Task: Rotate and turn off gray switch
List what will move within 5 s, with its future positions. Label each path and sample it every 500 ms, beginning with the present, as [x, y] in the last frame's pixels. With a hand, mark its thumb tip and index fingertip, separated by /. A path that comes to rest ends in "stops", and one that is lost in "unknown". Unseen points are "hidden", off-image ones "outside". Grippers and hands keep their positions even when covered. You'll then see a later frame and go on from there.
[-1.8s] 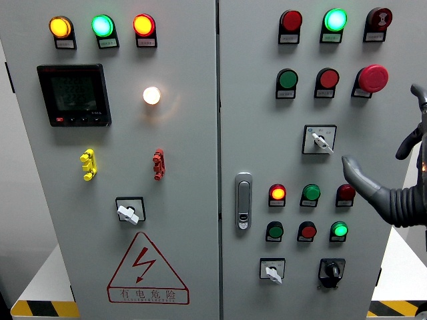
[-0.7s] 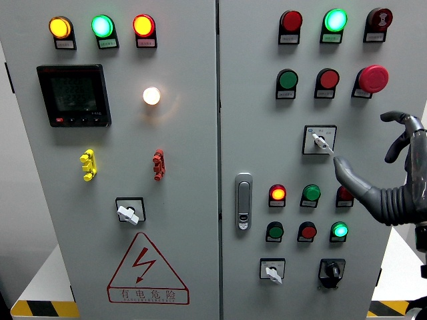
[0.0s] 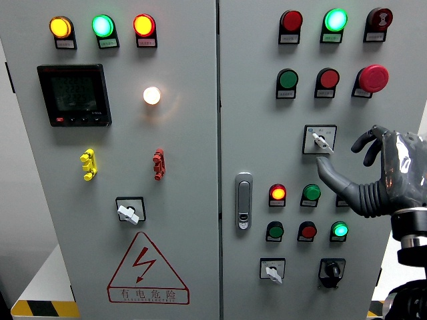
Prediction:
right robot hand: [320, 159]/[354, 149] [313, 157]/[345, 148] [309, 156]/[340, 148] [305, 156]/[336, 148] [300, 155]/[332, 147] [297, 153]/[330, 147] [300, 148]/[329, 146] [309, 142]/[328, 146] [311, 140]/[327, 146] stops

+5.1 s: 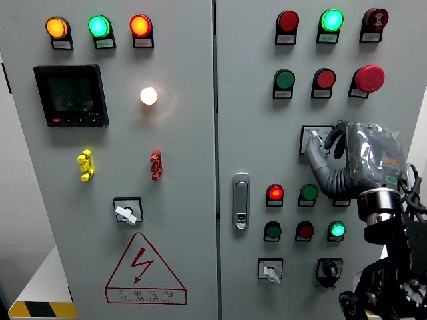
right robot hand: [312, 138]/[326, 147] [313, 138]/[326, 147] [313, 138]/[326, 147] [312, 138]/[326, 147] [315, 139]/[326, 154] [318, 137]/[326, 154] [315, 137]/[324, 155] [298, 148]/[324, 155] [289, 153]/[324, 156] [293, 151]/[328, 151] [303, 152]/[337, 141]

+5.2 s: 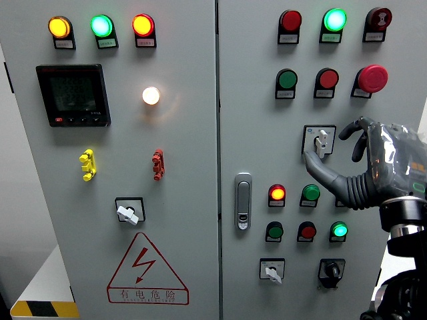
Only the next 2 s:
right robot hand: [308, 153]/[342, 137] [315, 151]/[350, 135] [325, 159]/[364, 131] [331, 170]/[379, 119] [336, 174]/[389, 115]

